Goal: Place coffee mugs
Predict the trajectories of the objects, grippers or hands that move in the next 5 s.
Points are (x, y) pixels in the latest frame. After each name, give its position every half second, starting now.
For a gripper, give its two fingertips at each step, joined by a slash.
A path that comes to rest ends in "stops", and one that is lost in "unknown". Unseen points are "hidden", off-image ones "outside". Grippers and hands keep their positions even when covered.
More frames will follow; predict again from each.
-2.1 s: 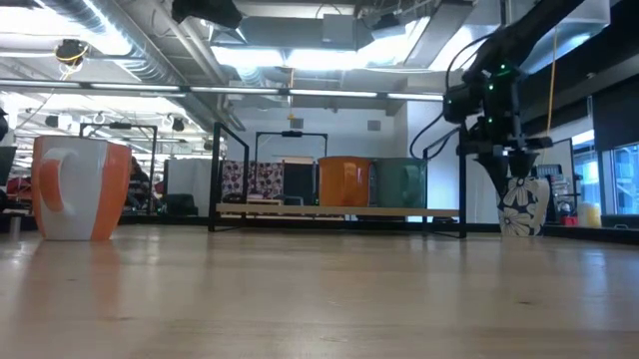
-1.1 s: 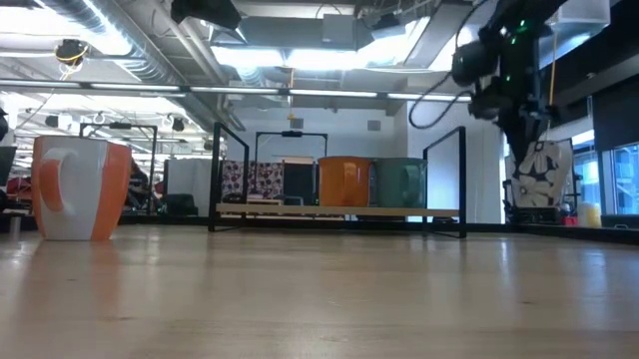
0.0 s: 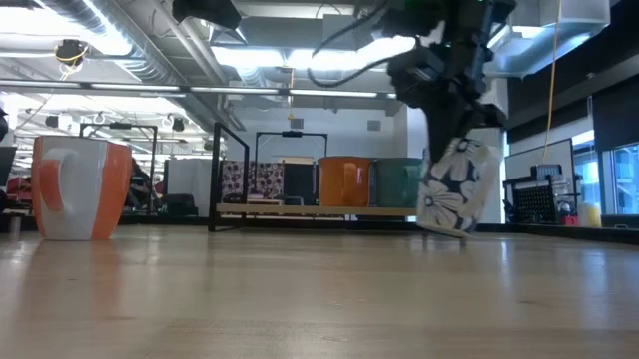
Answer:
navy mug with white flowers: (457, 187) (421, 195) (409, 197) (403, 198) (403, 198) (403, 198) (403, 198) (408, 198) (411, 183) (379, 130) (327, 102)
robot's left gripper: (238, 26)/(240, 21) (238, 26)/(240, 21) (238, 26)/(240, 21) (260, 33)/(266, 22) (340, 51)/(350, 40) (368, 131)/(381, 125) (375, 165)/(389, 160) (385, 178)/(395, 175) (398, 181)/(399, 181) (379, 98)/(380, 97) (309, 81)/(309, 80)
robot's right gripper: (435, 164)/(436, 164) (395, 177)/(396, 177) (374, 171)/(383, 175) (396, 76)/(403, 89) (468, 45)/(468, 59) (484, 69)/(483, 81) stops

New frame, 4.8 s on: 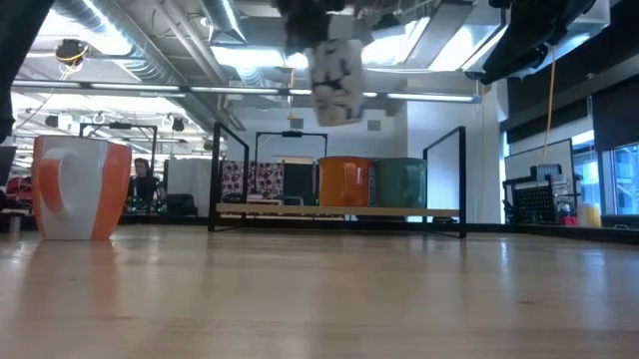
navy mug with white flowers: (336, 83) (312, 130) (295, 167) (295, 178) stops
robot's left gripper: (335, 70)/(335, 70) (296, 111)/(297, 111) (296, 158)/(296, 158) (297, 165)/(297, 165) (302, 163)/(301, 163) (300, 150)/(301, 149) (313, 62)/(317, 56) outside outside outside outside
robot's right gripper: (484, 71)/(483, 82) (483, 70)/(482, 81) (475, 80)/(477, 90) (472, 90)/(474, 99) (473, 90)/(475, 99) (474, 90)/(476, 99) (476, 88)/(476, 99) (478, 49)/(476, 72) outside/(469, 36) outside outside

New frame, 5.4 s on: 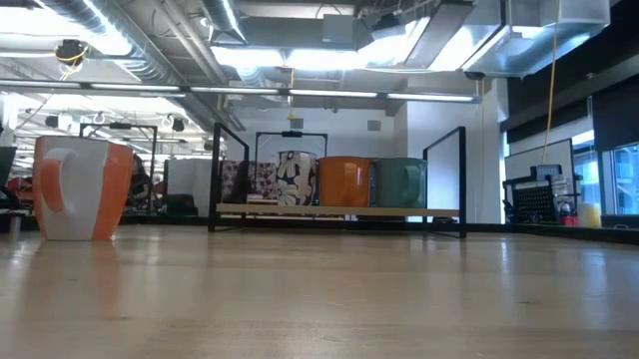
navy and cream abstract-patterned mug: hidden hidden (557, 66) (527, 86) (476, 119) (425, 152) (415, 165) (418, 173) stops
robot's right gripper: outside outside outside (475, 57)/(475, 58) (432, 102)/(432, 102) (420, 141)/(420, 141) (410, 153)/(410, 154) (414, 162)/(414, 162) (408, 163)/(411, 163) (405, 146)/(410, 147) (328, 43)/(331, 52)

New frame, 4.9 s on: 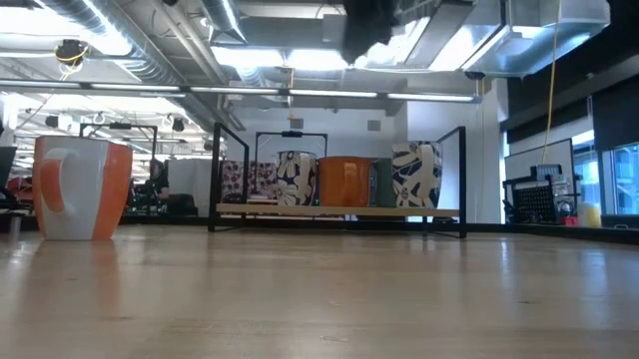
orange and white striped mug: (82, 187) (82, 187) (82, 187) (93, 180) (150, 142) (216, 117) (318, 141) (335, 186) (336, 191) stops
robot's left gripper: outside (136, 65)/(131, 50) (92, 135)/(95, 132) (87, 170)/(89, 167) (108, 169)/(108, 168) (218, 107)/(218, 107) (309, 132)/(309, 131) (324, 170)/(325, 170) (323, 173)/(325, 172) (325, 173)/(329, 171) (318, 57)/(321, 50)
robot's right gripper: (346, 63)/(350, 71) (304, 24)/(306, 39) (311, 57)/(316, 71) (312, 59)/(317, 72) (346, 33)/(347, 48) (441, 44)/(440, 55) (507, 86)/(507, 97) (504, 91)/(505, 101) (502, 91)/(503, 101) (500, 91)/(501, 100) (489, 79)/(494, 93)

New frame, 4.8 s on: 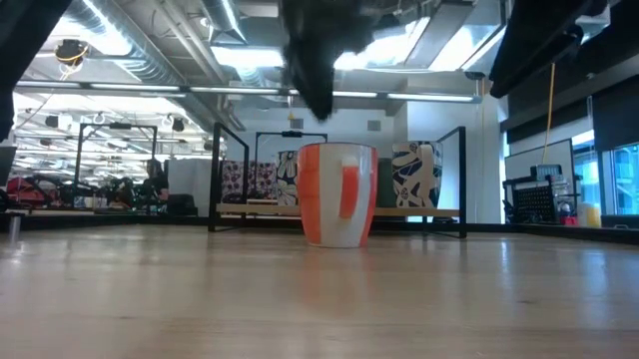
orange and white striped mug: (337, 194) (337, 194) (337, 194) (337, 194) (337, 194) (337, 194) (345, 180) (354, 162) (364, 144) (364, 150) (362, 162)
robot's left gripper: (323, 125)/(327, 121) (260, 10)/(258, 1) (177, 17)/(171, 5) (131, 4)/outside (130, 5)/outside (138, 11)/outside (142, 13)/(131, 1) (142, 13)/(131, 1) (142, 12)/(131, 0) (145, 12)/(134, 1) (150, 15)/(139, 4)
robot's right gripper: (495, 84)/(497, 96) (466, 68)/(474, 90) (360, 11)/(379, 44) (348, 95)/(376, 114) (332, 146)/(361, 157) (326, 184)/(356, 192) (340, 182)/(345, 184) (346, 131)/(351, 133) (358, 118)/(363, 118) (343, 144)/(347, 145) (352, 158)/(356, 159)

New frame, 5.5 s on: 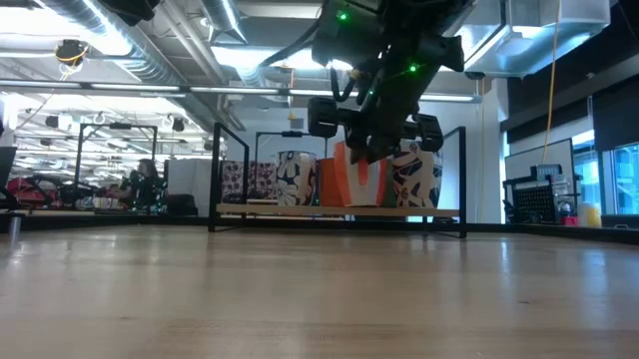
robot's left gripper: (150, 15)/(140, 4) (150, 15)/(140, 4) (150, 15)/(140, 4) (150, 15)/(140, 4) outside outside outside outside outside outside (189, 139)/(188, 139)
robot's right gripper: (354, 163)/(358, 163) (354, 169)/(359, 169) (352, 172)/(365, 173) (355, 132)/(379, 138) (330, 12)/(351, 47) (404, 19)/(420, 73) (456, 26)/(460, 78) (458, 34)/(461, 82) (466, 49)/(468, 92) (466, 49)/(468, 92) (457, 48)/(463, 90)

